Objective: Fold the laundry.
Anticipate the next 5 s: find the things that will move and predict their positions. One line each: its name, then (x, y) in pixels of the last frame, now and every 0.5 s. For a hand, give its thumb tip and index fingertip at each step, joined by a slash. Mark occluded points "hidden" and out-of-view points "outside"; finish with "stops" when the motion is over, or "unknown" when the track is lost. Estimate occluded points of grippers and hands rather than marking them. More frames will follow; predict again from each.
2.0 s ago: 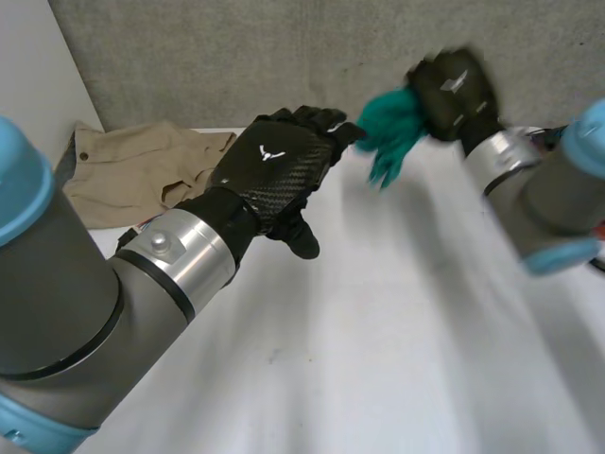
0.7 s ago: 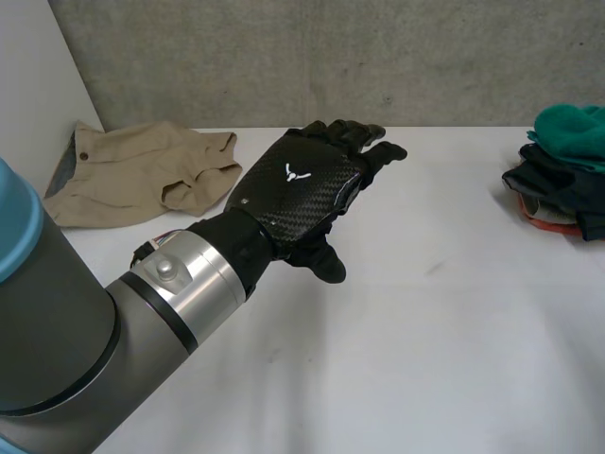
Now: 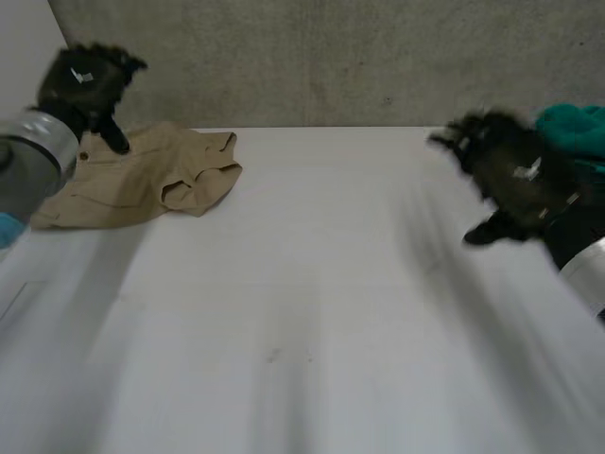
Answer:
khaki shorts: (140, 175) (140, 175) (143, 173) (251, 244) (251, 247) (256, 245) (242, 232) (262, 240) (283, 248) (295, 243) (302, 202)
left robot hand: (125, 149)/(145, 65) (163, 212)/(175, 168) (157, 191)/(168, 166) (390, 306)/(439, 214) (185, 332)/(211, 253) (151, 302)/(167, 262) (208, 125)/(225, 80) (209, 210)/(225, 162) (211, 295)/(225, 243) (215, 319)/(226, 273) (220, 279)/(227, 245)
right robot hand: (468, 238)/(431, 139) (447, 334)/(406, 250) (450, 330)/(409, 246) (492, 304)/(466, 216) (486, 309)/(458, 222) (482, 315)/(455, 227) (484, 315)/(457, 227) (456, 299)/(427, 234) (429, 283)/(397, 241) (412, 252)/(383, 228) (447, 155)/(428, 137)

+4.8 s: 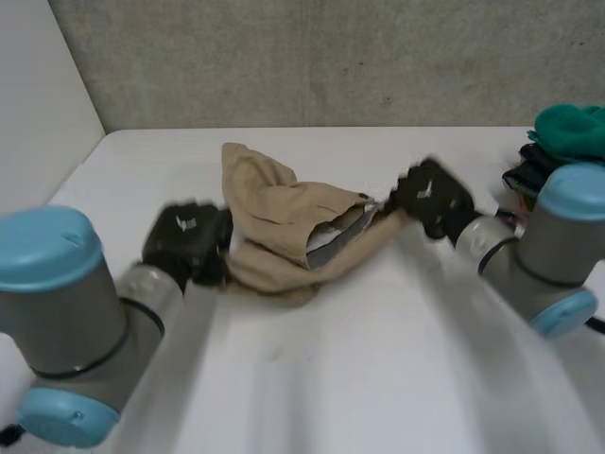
khaki shorts: (295, 230) (313, 160) (336, 219) (339, 240) (344, 257) (351, 277) (357, 297) (365, 259) (362, 233) (364, 237) (376, 242)
left robot hand: (220, 279)/(227, 245) outside (238, 81)/(247, 5) (291, 288)/(304, 228) (282, 354)/(302, 299) (253, 372)/(280, 318) (225, 390)/(259, 338) (267, 252)/(287, 211) (271, 179)/(289, 121) (260, 177)/(280, 95) (259, 212)/(278, 128)
right robot hand: (411, 220)/(389, 202) (500, 56)/(486, 38) (458, 116)/(446, 45) (481, 255)/(431, 193) (499, 306)/(443, 257) (509, 333)/(459, 292) (520, 360)/(475, 328) (485, 279)/(456, 245) (473, 213)/(454, 163) (484, 203)/(462, 135) (488, 208)/(465, 154)

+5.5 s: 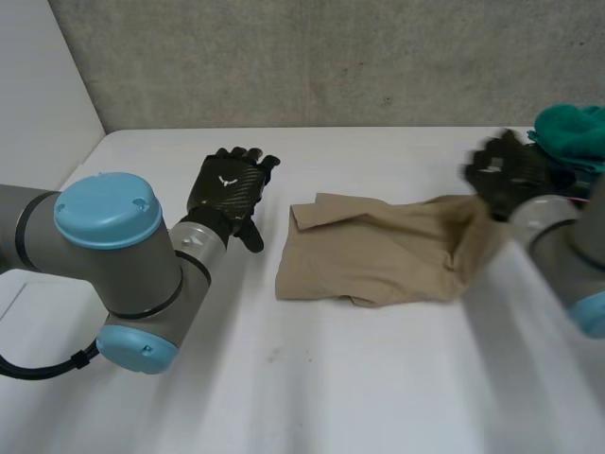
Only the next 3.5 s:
khaki shorts: (388, 248) (359, 248) (341, 250) (341, 253) (341, 251) (339, 247) (353, 210) (378, 163)
left robot hand: (258, 248)/(276, 161) (291, 224)/(311, 137) (308, 239)/(323, 161) (304, 266)/(321, 188) (305, 251)/(340, 154) (306, 271)/(344, 172) (312, 261)/(352, 157) (319, 242)/(362, 132)
right robot hand: (492, 212)/(467, 173) (431, 222)/(409, 155) (395, 249)/(373, 173) (394, 278)/(365, 205) (383, 285)/(345, 206) (365, 291)/(335, 224) (375, 223)/(351, 165) (397, 149)/(374, 101)

